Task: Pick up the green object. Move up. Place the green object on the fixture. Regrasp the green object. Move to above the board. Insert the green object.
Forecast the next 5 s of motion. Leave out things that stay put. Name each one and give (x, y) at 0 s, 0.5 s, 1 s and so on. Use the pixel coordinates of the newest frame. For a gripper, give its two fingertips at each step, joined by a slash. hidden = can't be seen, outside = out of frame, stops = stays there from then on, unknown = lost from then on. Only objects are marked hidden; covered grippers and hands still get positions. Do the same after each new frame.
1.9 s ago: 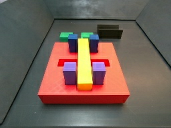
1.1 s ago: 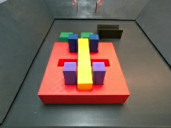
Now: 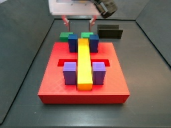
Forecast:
green arch-shaped block: (76, 38) (76, 38) (76, 38) (76, 38) (77, 38) (77, 38) (77, 39) (77, 38) (78, 30) (82, 26) (90, 16)
gripper: (90, 30)/(70, 30) (84, 35)/(65, 35) (86, 39)/(68, 39) (85, 42)/(67, 42) (82, 44)/(71, 44) (81, 44)/(73, 44) (80, 45)/(72, 45) (82, 44)/(74, 44) (82, 34)/(73, 34) (86, 30)/(77, 30) (95, 17)/(86, 17)

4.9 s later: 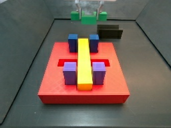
green arch-shaped block: (89, 17) (96, 13) (100, 14) (104, 15) (107, 18) (110, 22) (112, 24) (112, 26) stops
gripper: (93, 19)/(84, 19) (101, 11)/(92, 11) (107, 12)/(97, 11) (110, 13)/(101, 12) (113, 14)/(104, 14) (116, 19)/(108, 19) (118, 22)/(110, 22) (122, 24)/(105, 24) (128, 12)/(109, 11) outside outside

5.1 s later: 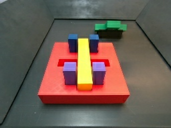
gripper: outside outside outside outside (140, 5)/(121, 4) (136, 9)/(118, 8) (134, 12)/(115, 9) (128, 16)/(111, 12) (127, 17)/(109, 15) (124, 23)/(107, 20) (121, 27)/(105, 25)

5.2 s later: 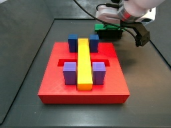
green arch-shaped block: (111, 26) (111, 26) (111, 25) (111, 25) (110, 25) (113, 13) hidden hidden hidden hidden hidden
gripper: (120, 28)/(104, 26) (119, 27)/(103, 25) (116, 26)/(109, 25) (116, 25)/(109, 24) (117, 24)/(109, 24) (120, 13)/(111, 13) outside outside outside outside outside

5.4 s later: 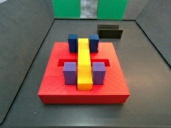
green arch-shaped block: (90, 1) (90, 18) (91, 34) (89, 40) (84, 41) (83, 43) (83, 46) (84, 48) (85, 51) (85, 51) (83, 52)
gripper: outside (99, 12)/(84, 12) (98, 28)/(83, 29) (96, 31)/(82, 33) (89, 32)/(75, 33) (91, 35)/(77, 37) (90, 38)/(76, 39) (89, 40)/(76, 41) (91, 45)/(78, 45) (91, 44)/(78, 44) (89, 45)/(76, 45)

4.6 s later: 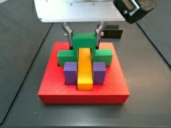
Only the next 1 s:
green arch-shaped block: (85, 51) (83, 52) (84, 59)
gripper: (91, 44)/(78, 44) (89, 45)/(76, 45) (91, 53)/(79, 53)

